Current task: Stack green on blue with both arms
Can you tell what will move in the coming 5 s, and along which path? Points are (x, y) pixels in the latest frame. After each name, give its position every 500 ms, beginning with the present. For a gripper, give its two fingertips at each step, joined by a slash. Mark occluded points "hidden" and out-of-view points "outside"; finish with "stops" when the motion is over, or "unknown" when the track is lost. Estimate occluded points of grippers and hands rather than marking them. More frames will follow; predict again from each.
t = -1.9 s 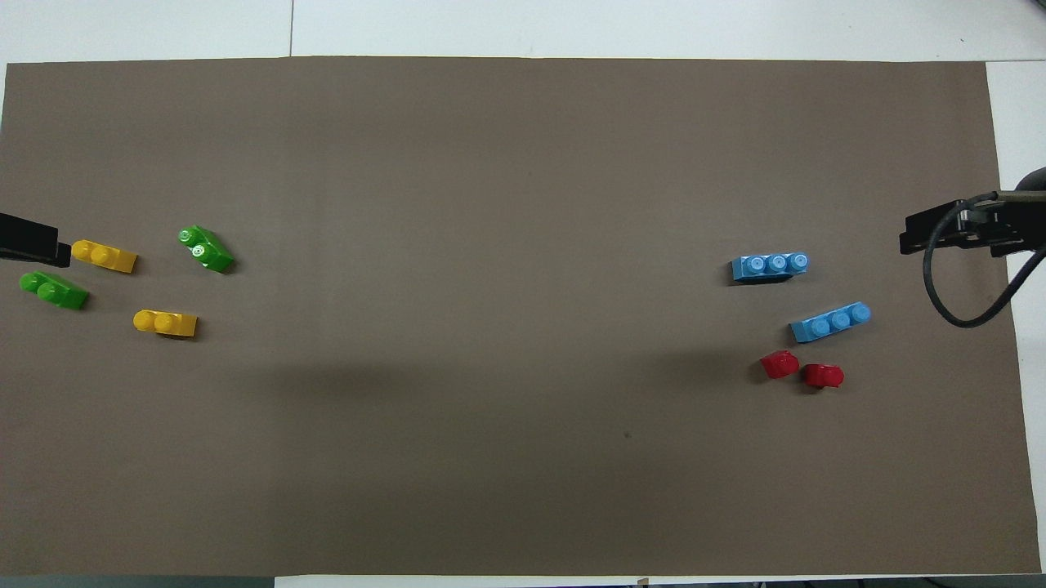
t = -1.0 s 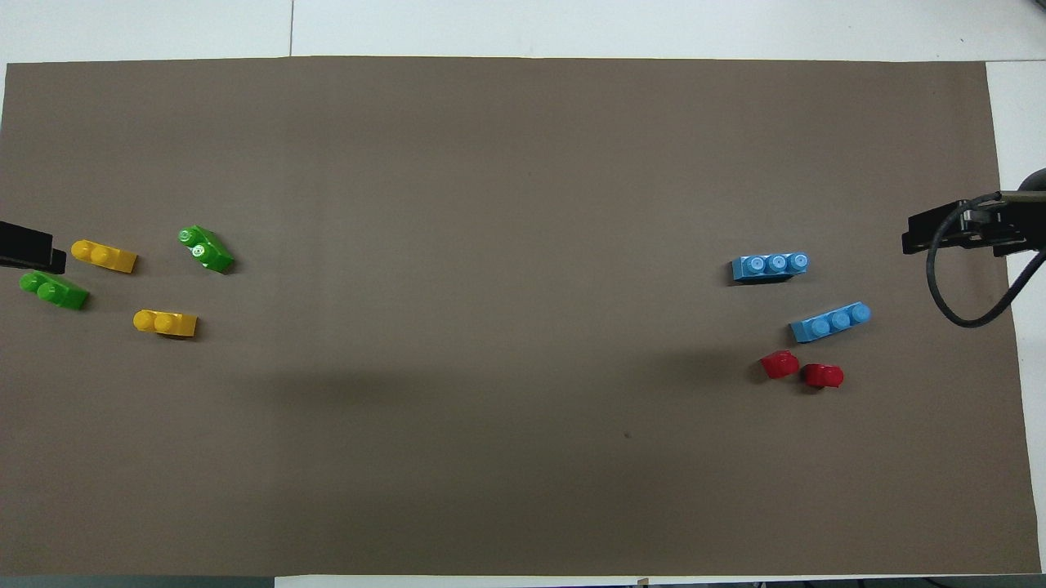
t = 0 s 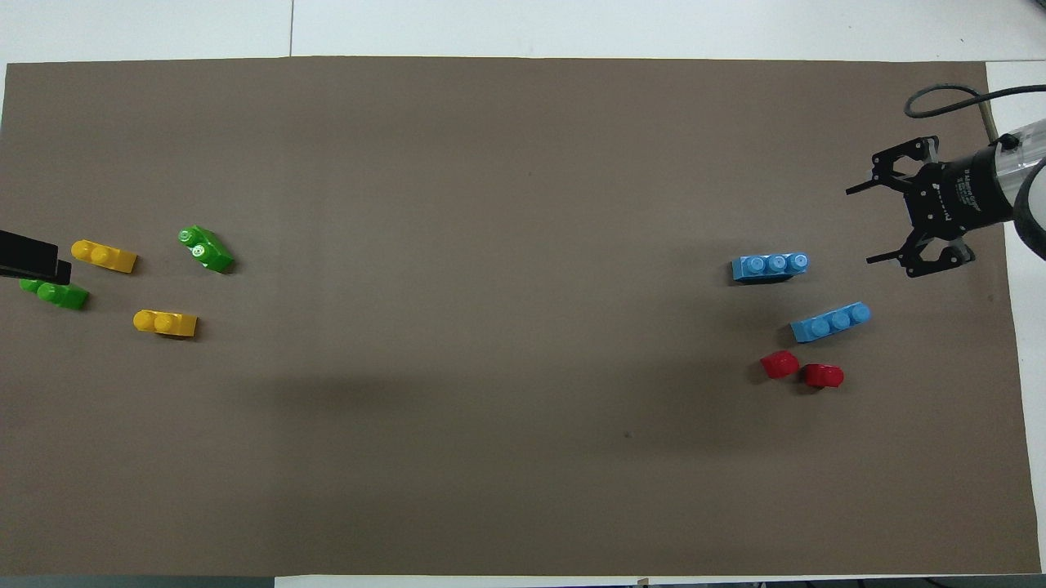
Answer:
green brick: (206, 250) (206, 250) (206, 250) (206, 250) (206, 250) (206, 250) (206, 250) (206, 249) (212, 244) (257, 245) (355, 271)
blue brick: (770, 266) (770, 266) (770, 266) (770, 266) (767, 259) (761, 229) (638, 222) (522, 252) (500, 300) (496, 314) (499, 315)
robot's left gripper: (58, 273)/outside (87, 281)/outside (121, 276)/(49, 316) (151, 255)/(95, 302) (171, 237)/(127, 286) (187, 214)/(156, 265) (199, 210)/(171, 258) (197, 225)/(185, 246) (198, 224)/(188, 242) (237, 223)/(230, 246) (341, 255)/(339, 280)
robot's right gripper: (868, 255)/(850, 193) (832, 272)/(821, 210) (813, 274)/(805, 217) (796, 287)/(790, 232) (781, 269)/(779, 244) (782, 251)/(778, 230) (656, 221)/(651, 198) (540, 267)/(538, 245) (522, 312)/(520, 291) (516, 325)/(515, 304) (518, 325)/(518, 304)

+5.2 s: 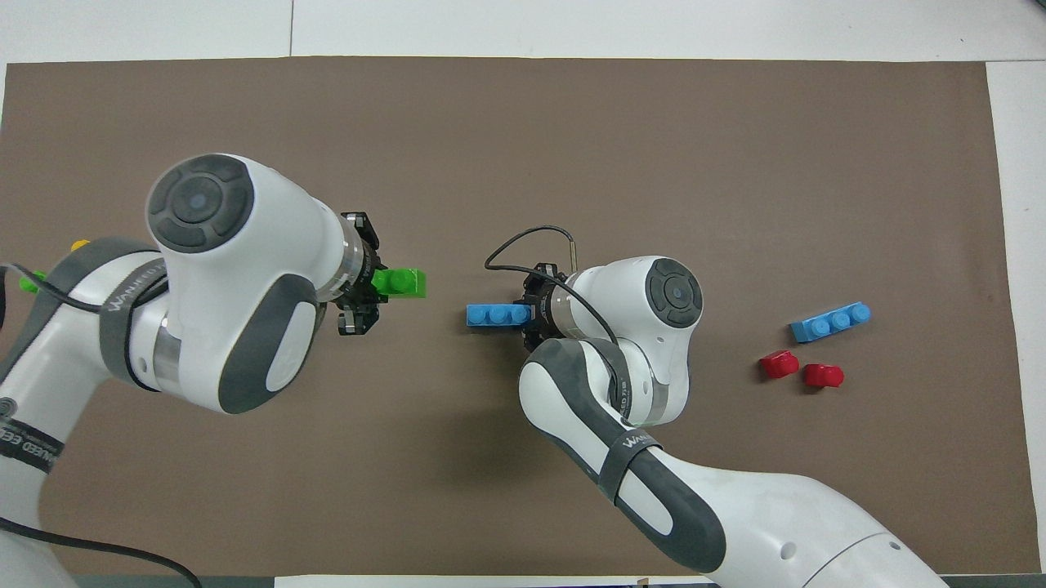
green brick: (397, 283) (432, 297) (455, 298) (478, 306) (484, 309) (489, 312) stops
robot's left gripper: (381, 272)/(381, 297) (408, 293)/(418, 315) (439, 295)/(449, 316) (455, 301)/(462, 322) (462, 303)/(466, 325) (469, 305)/(473, 326) (468, 303)/(471, 325) (465, 292)/(468, 341) (404, 266)/(406, 332) (270, 239)/(256, 314) (131, 246)/(73, 310)
robot's right gripper: (519, 325)/(518, 304) (519, 325)/(519, 304) (519, 325)/(519, 304) (519, 325)/(519, 304) (519, 325)/(519, 304) (521, 325)/(521, 304) (521, 325)/(521, 304) (528, 327)/(530, 295) (571, 315)/(572, 259) (740, 290)/(705, 235) (929, 256)/(855, 232)

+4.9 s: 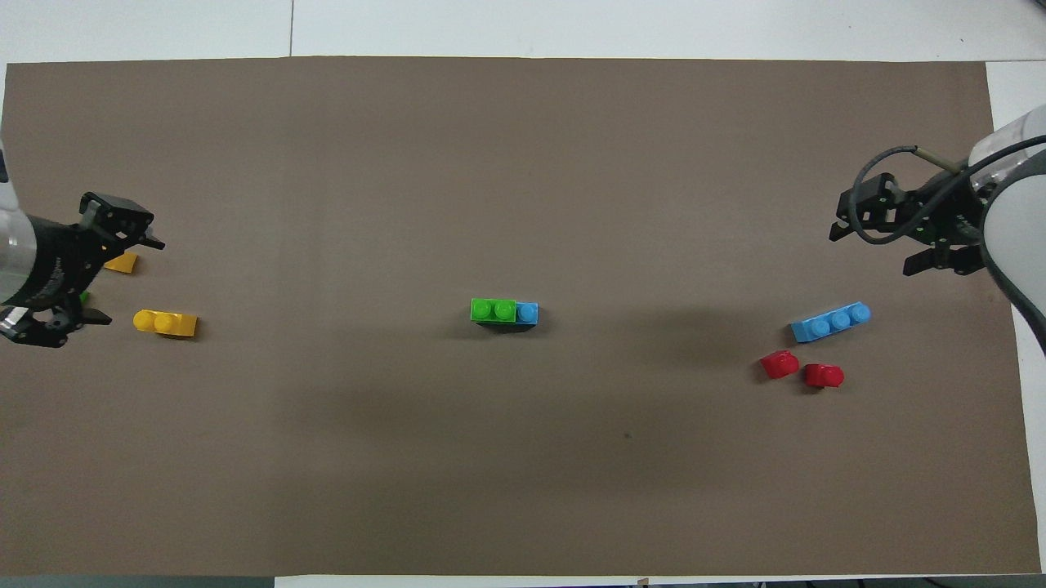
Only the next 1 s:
robot's left gripper: (146, 244)/(94, 312) (74, 279)/outside (55, 281)/outside
robot's right gripper: (910, 263)/(840, 233) (1022, 244)/(933, 244) (1022, 246)/(932, 248)

